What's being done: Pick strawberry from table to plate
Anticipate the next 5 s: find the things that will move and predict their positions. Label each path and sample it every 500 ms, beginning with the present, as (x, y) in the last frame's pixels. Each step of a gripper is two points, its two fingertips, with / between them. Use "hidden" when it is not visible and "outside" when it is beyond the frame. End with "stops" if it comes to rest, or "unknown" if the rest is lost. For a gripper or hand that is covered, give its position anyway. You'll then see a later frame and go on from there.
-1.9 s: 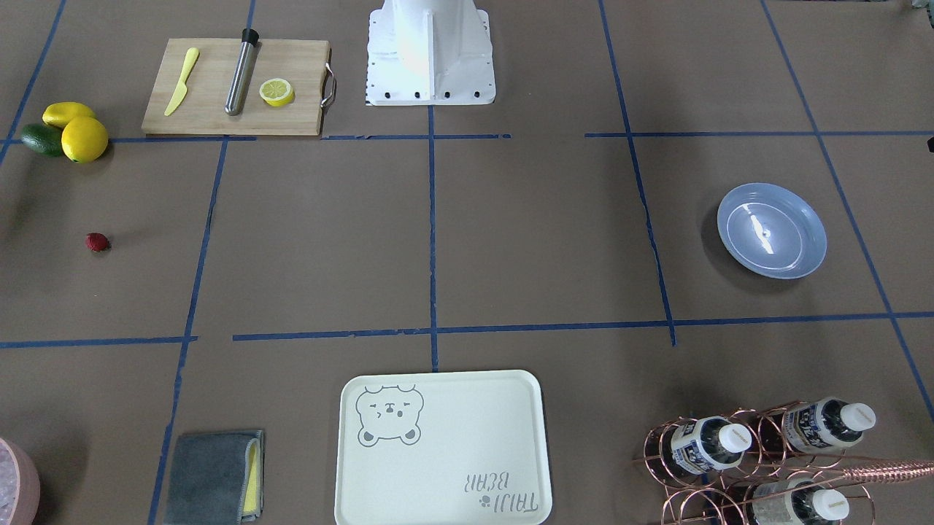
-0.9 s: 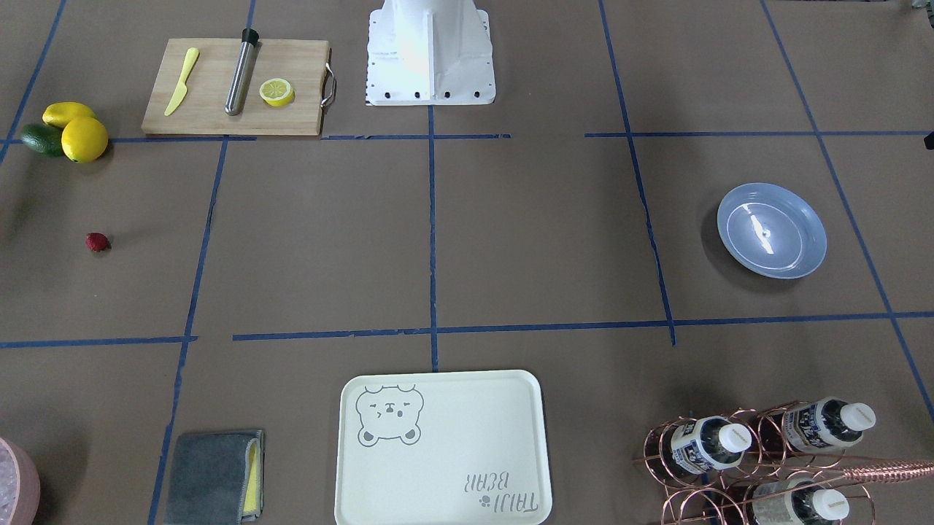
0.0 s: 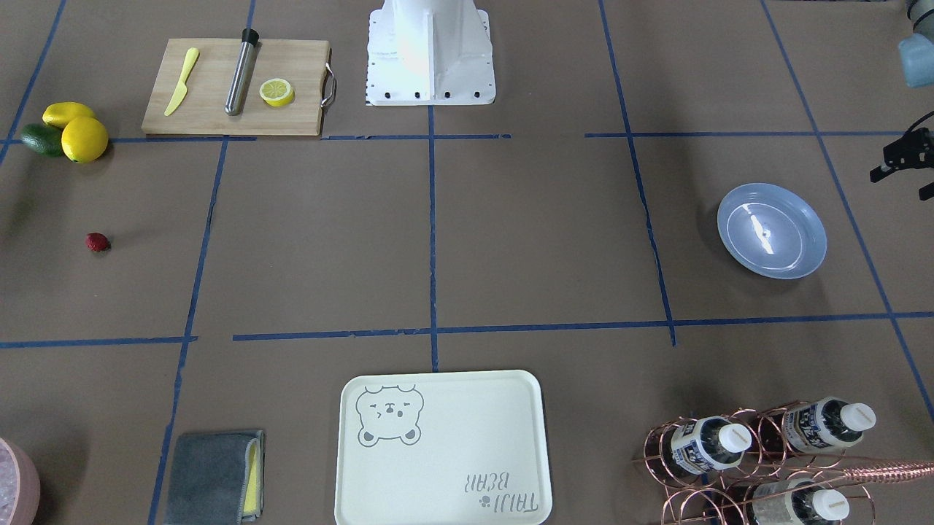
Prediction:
blue plate: (772, 230) (772, 230) (772, 230) (769, 230) (714, 218) (658, 207) (550, 192) (438, 190) (433, 203) (432, 213) (430, 213)
robot's left gripper: (914, 197)/(870, 181) (872, 228)/(832, 217) (842, 241)/(804, 230) (820, 239)/(799, 233) (802, 237)/(798, 236) (745, 217)/(742, 216) (587, 190)/(585, 189) (489, 187)/(487, 186) (485, 207)/(483, 207) stops

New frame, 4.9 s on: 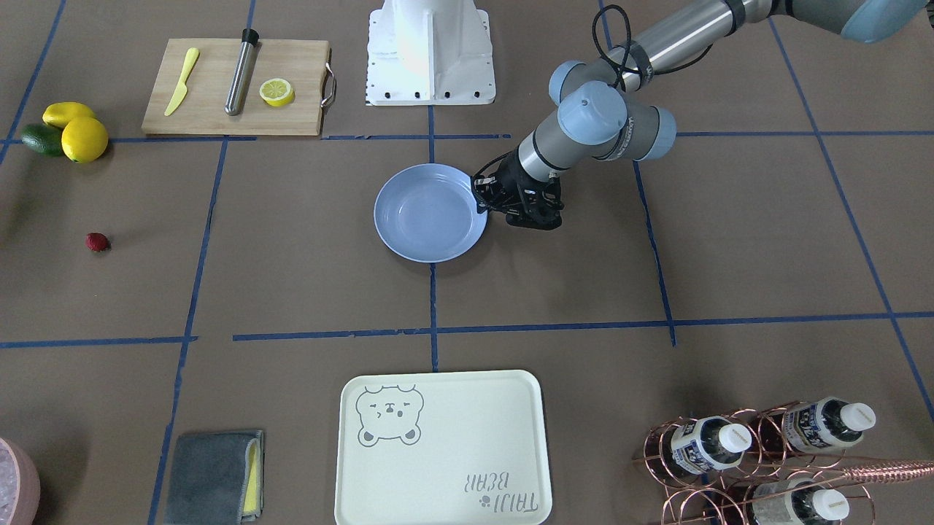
red strawberry: (98, 242) (98, 242) (98, 242) (98, 242) (98, 242) (98, 242) (98, 242) (98, 242) (103, 241) (191, 224) (298, 220)
robot's left gripper: (480, 210)/(478, 210) (483, 212)/(474, 210) (493, 204)/(457, 196) (491, 185)/(452, 175) (495, 184)/(456, 175) (496, 185)/(456, 175) (497, 186)/(457, 176) (499, 187)/(458, 177) (498, 187)/(458, 177) (499, 187)/(459, 177) (527, 190)/(488, 181)
robot's right gripper: outside outside outside (32, 179)/outside (96, 207)/(43, 213) (109, 231)/(55, 236) (115, 239)/(65, 246) (122, 241)/(76, 248) (116, 246)/(97, 250) (192, 229)/(174, 230) (348, 207)/(332, 207)

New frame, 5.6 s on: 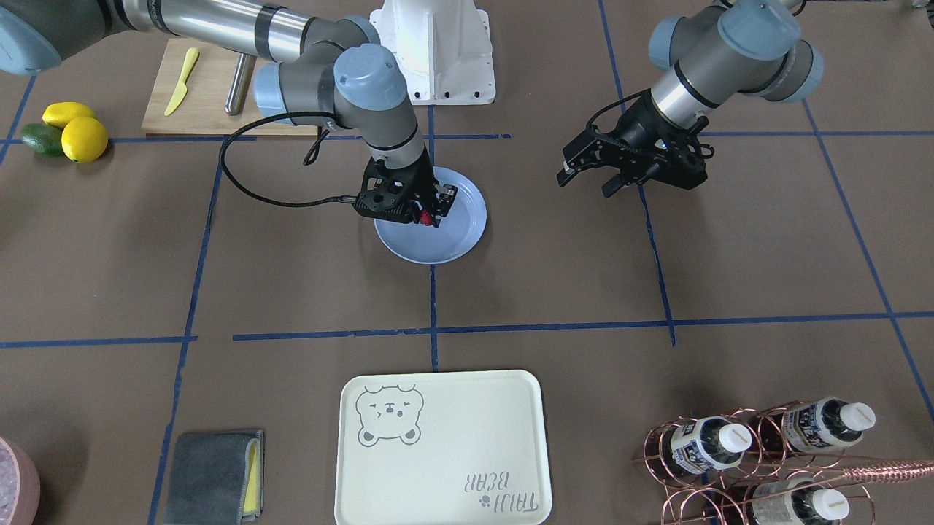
robot's left gripper: (601, 194)/(559, 183) (606, 195)/(565, 184) (605, 195)/(563, 184) (603, 196)/(562, 185) (603, 196)/(562, 185) (615, 198)/(573, 186) (698, 212)/(652, 194) (823, 212)/(770, 192) outside/(897, 182) outside outside
robot's right gripper: (436, 223)/(419, 220) (442, 218)/(425, 216) (439, 219)/(422, 216) (435, 220)/(418, 217) (441, 220)/(411, 214) (427, 215)/(380, 206) (277, 193)/(226, 192) (90, 191)/(30, 198) outside outside outside

